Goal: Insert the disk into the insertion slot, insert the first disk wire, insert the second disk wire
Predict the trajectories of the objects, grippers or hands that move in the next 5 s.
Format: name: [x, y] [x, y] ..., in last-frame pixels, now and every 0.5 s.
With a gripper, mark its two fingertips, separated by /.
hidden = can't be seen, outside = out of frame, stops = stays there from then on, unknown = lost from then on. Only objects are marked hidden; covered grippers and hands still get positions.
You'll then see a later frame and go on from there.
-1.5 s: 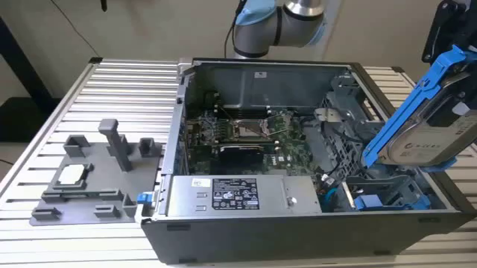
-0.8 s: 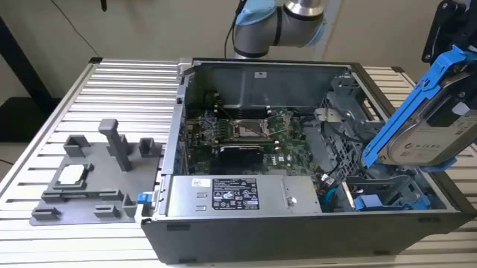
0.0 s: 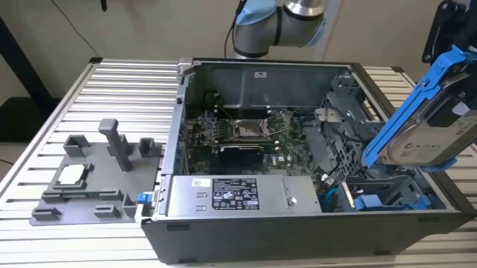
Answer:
hard disk in blue caddy: [446, 120] [446, 123] [446, 125] [445, 128] [440, 133] [435, 138] [432, 141] [430, 143] [429, 144] [425, 147] [421, 150]
gripper: [423, 110]/[436, 124] [425, 112]/[438, 126] [424, 114]/[437, 128] [422, 117]/[436, 131] [420, 121]/[433, 135] [417, 125]/[430, 139] [414, 128]/[427, 142] [413, 130]/[425, 144] [412, 130]/[424, 144] [409, 134]/[421, 148] [406, 137]/[418, 152]

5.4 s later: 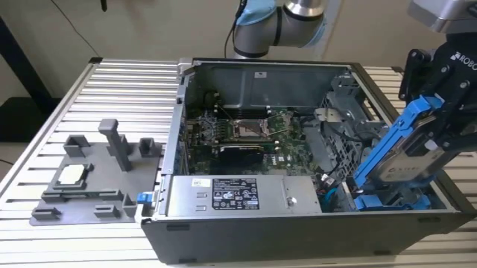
hard disk in blue caddy: [419, 153] [416, 155] [414, 157] [412, 159] [410, 161] [407, 163] [403, 165] [399, 168] [396, 172] [392, 175] [389, 177]
gripper: [403, 139]/[414, 153] [400, 140]/[411, 154] [400, 142]/[411, 156] [399, 144]/[409, 158] [397, 147]/[407, 161] [394, 150]/[405, 163] [391, 152]/[401, 166] [388, 156]/[397, 170] [385, 160]/[394, 174] [382, 164]/[391, 178] [379, 168]/[388, 181]

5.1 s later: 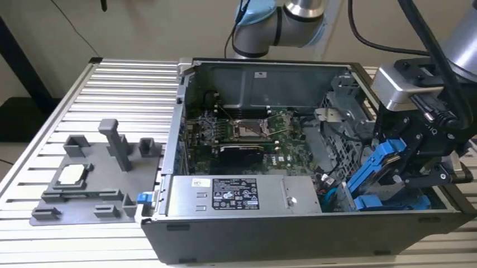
hard disk in blue caddy: [388, 178] [387, 179] [386, 181] [384, 182] [383, 183] [380, 186] [377, 189] [374, 193] [370, 196] stops
gripper: [379, 168]/[387, 182] [376, 172]/[384, 185] [375, 173]/[383, 186] [375, 170]/[386, 187] [376, 167]/[388, 185] [376, 161]/[392, 187] [377, 158]/[393, 185] [382, 158]/[399, 184] [392, 157]/[410, 183] [394, 155]/[413, 181] [396, 152]/[414, 177]

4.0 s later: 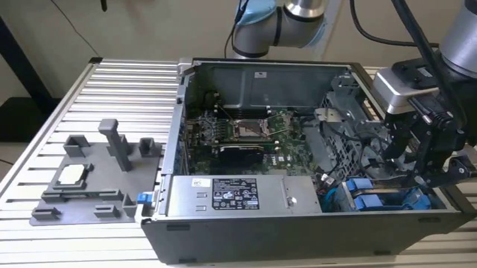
gripper: [392, 157]/[410, 183] [394, 155]/[413, 181] [396, 152]/[414, 177] [398, 150]/[417, 174] [401, 148]/[420, 171] [404, 147]/[423, 170] [407, 147]/[427, 171] [409, 148]/[429, 171] [408, 147]/[427, 170] [407, 147]/[425, 170] [409, 152]/[422, 167]

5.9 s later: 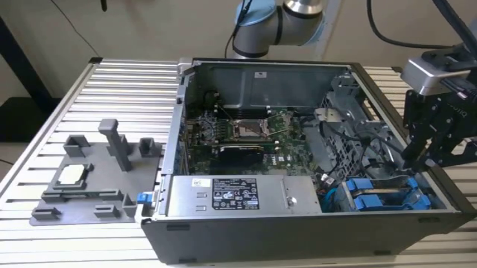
gripper: [409, 157]/[420, 169] [410, 158]/[420, 169] [413, 161]/[417, 166] [413, 161]/[417, 166] [409, 162]/[413, 167] [407, 164]/[411, 168] [407, 165]/[411, 170] [407, 168]/[411, 173] [406, 170]/[410, 175] [403, 171]/[407, 176] [401, 172]/[405, 177]

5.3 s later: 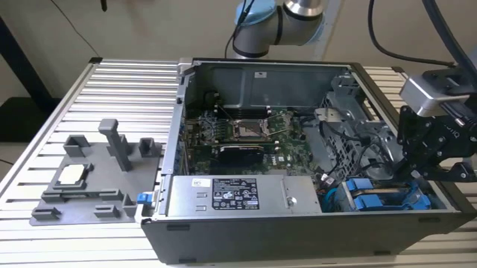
gripper: [401, 173]/[405, 178] [400, 173]/[404, 178] [399, 173]/[403, 178] [398, 173]/[402, 178] [398, 173]/[401, 178] [397, 174]/[401, 179] [397, 175]/[400, 180] [396, 176]/[399, 181] [395, 173]/[400, 182] [399, 168]/[405, 177] [406, 161]/[412, 170]

